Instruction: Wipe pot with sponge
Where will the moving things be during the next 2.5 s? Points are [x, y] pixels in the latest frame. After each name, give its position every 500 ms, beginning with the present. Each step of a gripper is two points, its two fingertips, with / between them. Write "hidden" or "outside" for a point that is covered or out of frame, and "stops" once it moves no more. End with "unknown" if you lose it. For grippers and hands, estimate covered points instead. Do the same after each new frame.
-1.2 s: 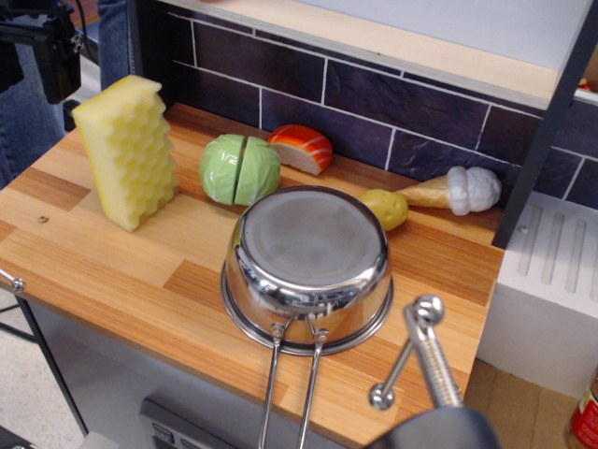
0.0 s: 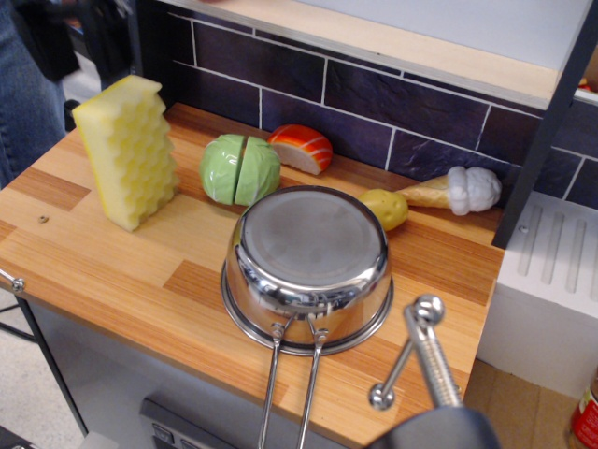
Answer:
yellow sponge: [128, 152] [139, 152] [172, 137] [270, 169] [338, 198] [407, 228]
steel pot: [307, 275] [307, 275] [307, 275] [306, 274] [299, 268] [291, 263]
black robot gripper: [117, 79]/[62, 75] [155, 137]/[104, 129] [177, 115]/[152, 107] [277, 145]/[257, 136] [351, 176]/[325, 167] [424, 206]/[392, 199]

